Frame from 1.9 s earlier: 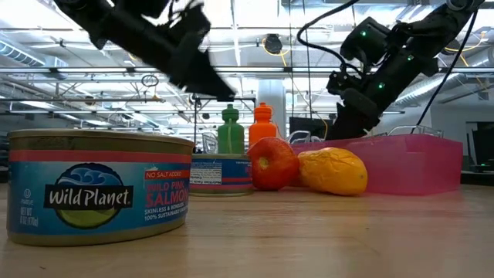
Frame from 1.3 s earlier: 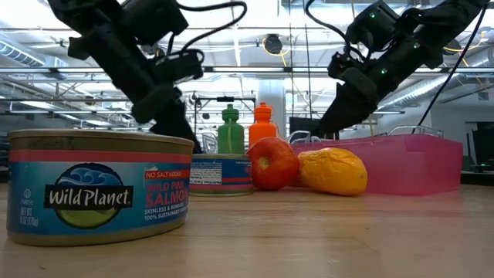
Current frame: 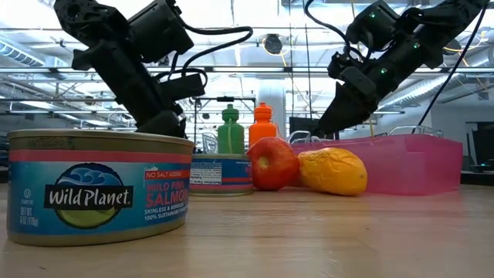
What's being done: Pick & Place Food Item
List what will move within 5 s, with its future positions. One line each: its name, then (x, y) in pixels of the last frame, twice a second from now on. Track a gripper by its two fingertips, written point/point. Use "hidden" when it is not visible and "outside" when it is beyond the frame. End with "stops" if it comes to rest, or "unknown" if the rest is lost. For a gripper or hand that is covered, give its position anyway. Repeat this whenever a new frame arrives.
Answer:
bunch of red grapes: hidden hidden (211, 162) (225, 120) (235, 102) (236, 99) (233, 92) (263, 86) (317, 92) (346, 117) (354, 123)
robot's left gripper: (198, 163)/(199, 168) (198, 164)/(199, 167) (199, 142)/(199, 142) (220, 75)/(220, 75) (230, 54)/(230, 54) (232, 50)/(232, 50) (235, 42)/(235, 42) outside outside (225, 14)/(226, 11) (226, 19)/(228, 15)
robot's right gripper: (316, 132)/(322, 138) (316, 132)/(322, 138) (315, 131)/(321, 137) (290, 79)/(292, 93) (254, 50)/(258, 69) (223, 58)/(229, 74) (225, 65)/(226, 67) (256, 55)/(256, 55) (332, 72)/(332, 72) (353, 101)/(353, 101) (358, 107)/(358, 107)

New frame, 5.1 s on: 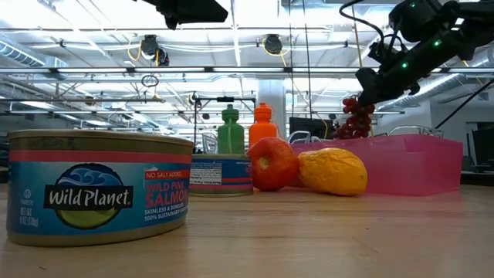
bunch of red grapes: (354, 123) (358, 129) (366, 140) hidden hidden hidden hidden hidden hidden hidden hidden
red apple: (272, 164) (272, 164) (272, 164) (272, 164) (272, 164) (272, 164) (272, 164) (285, 164) (293, 164) (292, 148) (295, 67)
yellow mango: (332, 171) (332, 171) (332, 171) (332, 171) (332, 171) (332, 171) (332, 171) (356, 172) (385, 174) (404, 175) (404, 175)
blue can with red stripes: (219, 175) (219, 175) (219, 175) (219, 175) (219, 175) (219, 175) (219, 175) (219, 175) (219, 175) (214, 175) (186, 175)
robot's left gripper: (226, 19)/(228, 15) (226, 20)/(228, 17) (226, 22)/(228, 19) (229, 31)/(231, 26) (253, 69)/(256, 65) (269, 111)/(272, 106) (265, 130)/(283, 106) (267, 148)/(296, 128) (274, 177)/(301, 170) (265, 167)/(281, 161) (276, 49)/(290, 41)
robot's right gripper: (359, 106)/(359, 106) (361, 112)/(361, 112) (353, 116)/(357, 116) (338, 102)/(349, 104) (332, 80)/(336, 87) (332, 73)/(335, 83) stops

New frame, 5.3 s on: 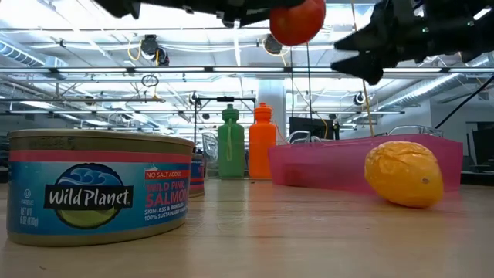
red apple: (297, 18) (297, 11) (297, 5) (298, 0) (295, 0) (313, 16) (355, 78) (361, 106) (367, 133) hidden hidden
robot's left gripper: (290, 8)/outside outside outside outside outside outside (269, 13)/outside (273, 12)/outside stops
robot's right gripper: (332, 52)/(330, 70) (333, 9)/(316, 35) outside/(303, 22) outside outside (309, 2)/(298, 31) (344, 82)/(356, 87) (355, 130)/(370, 133) (357, 139)/(371, 145) (354, 143)/(370, 149) (352, 135)/(362, 140)

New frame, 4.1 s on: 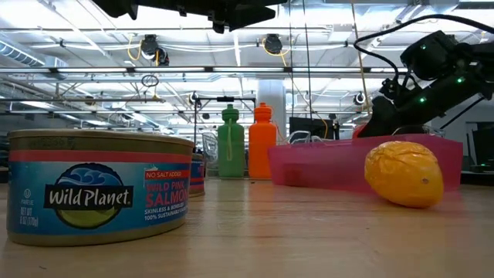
yellow mango: (404, 175) (404, 175) (404, 175) (404, 175) (404, 175) (387, 146) (358, 99) (340, 67) (358, 97) (377, 128) (385, 141)
robot's left gripper: (274, 13)/outside (274, 13)/outside (274, 17)/(286, 1) (274, 18)/(285, 2) (274, 20)/(285, 3) (274, 23)/(285, 6) (274, 25)/(284, 10) stops
robot's right gripper: (357, 142)/(371, 147) (354, 143)/(369, 148) (348, 127)/(357, 132) (351, 57)/(342, 73) (416, 8)/(355, 36) (434, 189)/(361, 162) (401, 183)/(362, 168) (344, 68)/(335, 69) (371, 90)/(377, 87) (381, 135)/(390, 131) (390, 151)/(400, 147)

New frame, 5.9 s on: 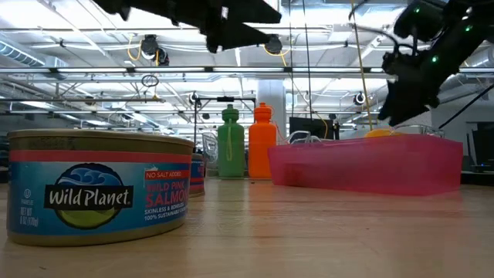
blue can with red stripes: (169, 175) (169, 175) (169, 175) (169, 175) (169, 175) (188, 176) (166, 177) (170, 177) (176, 176) stops
robot's left gripper: (270, 34)/(281, 13) (193, 85)/(187, 71) (169, 117)/(168, 108) (139, 143)/(142, 135) (163, 131)/(163, 122) (171, 167)/(168, 167) (180, 140)/(169, 120) (175, 157)/(154, 152) (178, 152)/(162, 157) (186, 152)/(172, 154) (184, 156)/(172, 144)
robot's right gripper: (379, 125)/(389, 129) (363, 39)/(351, 62) (338, 18)/(319, 40) stops

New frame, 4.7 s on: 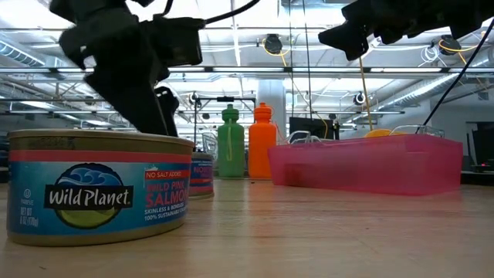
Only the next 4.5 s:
blue can with red stripes: (177, 176) (181, 176) (183, 175) (191, 175) (198, 174) (213, 174) (223, 174) (231, 174) (238, 174) (243, 174)
robot's left gripper: (179, 157)/(166, 148) (188, 155)/(181, 143) (190, 148)/(189, 150) (177, 156)/(176, 163) (183, 173)/(184, 181) (199, 171)/(200, 181) (200, 173)/(201, 176) (198, 176)/(203, 177) (203, 170)/(206, 176) (218, 166)/(225, 167)
robot's right gripper: (337, 22)/(318, 43) (337, 21)/(318, 43) (337, 23)/(318, 44) (337, 23)/(318, 44) (338, 24)/(318, 46) (338, 26)/(319, 47) (338, 25)/(319, 48) (312, 103)/(294, 105) (268, 161)/(254, 140) (259, 208)/(245, 181)

